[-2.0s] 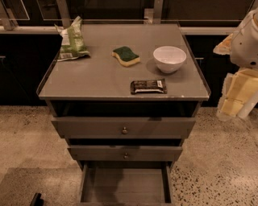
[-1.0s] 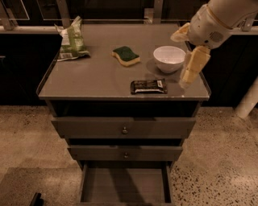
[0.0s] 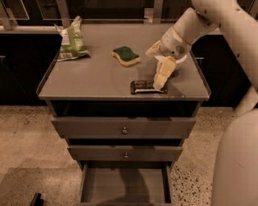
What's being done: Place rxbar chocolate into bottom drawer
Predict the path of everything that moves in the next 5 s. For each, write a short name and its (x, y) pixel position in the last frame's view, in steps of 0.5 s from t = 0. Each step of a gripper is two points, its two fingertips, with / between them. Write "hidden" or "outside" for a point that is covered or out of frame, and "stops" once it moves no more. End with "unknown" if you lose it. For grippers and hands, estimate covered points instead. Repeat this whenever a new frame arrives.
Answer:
black chocolate rxbar: (148, 86) (148, 86) (148, 86) (148, 86) (148, 86) (148, 86) (148, 86) (149, 87) (150, 90) (147, 91) (144, 97)
robot gripper: (157, 87)/(147, 54) (155, 93)/(146, 60) (153, 99)/(146, 67) (151, 102)/(148, 68) (149, 101)/(148, 69) (149, 100)/(147, 70) (148, 99)/(145, 72) (148, 98)/(145, 76) (148, 96)/(145, 82) (145, 98)/(143, 83) (140, 105)/(139, 87)

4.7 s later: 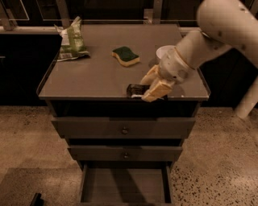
black chocolate rxbar: (147, 92) (145, 99) (148, 105) (158, 133) (167, 159) (173, 174) (175, 185) (175, 195) (173, 202) (167, 194) (162, 188)
robot gripper: (144, 99)/(142, 83) (141, 107)/(141, 89) (145, 111)/(146, 95) (155, 139)/(156, 123) (163, 163)/(166, 148) (169, 177)/(172, 164) (172, 187)/(175, 176) (171, 195)/(175, 187) (170, 200)/(174, 194) (165, 195)/(169, 190) (161, 188)/(163, 183)

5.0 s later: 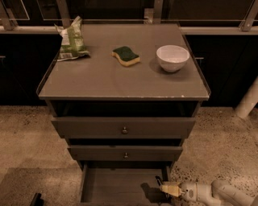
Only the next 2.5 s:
black chocolate rxbar: (162, 188) (160, 187) (158, 187) (156, 187) (155, 188) (152, 191)
robot gripper: (161, 188)/(163, 183) (158, 187)/(161, 183) (156, 187)/(158, 184) (155, 187)/(157, 184) (153, 188)/(156, 184) (154, 190)/(156, 185)

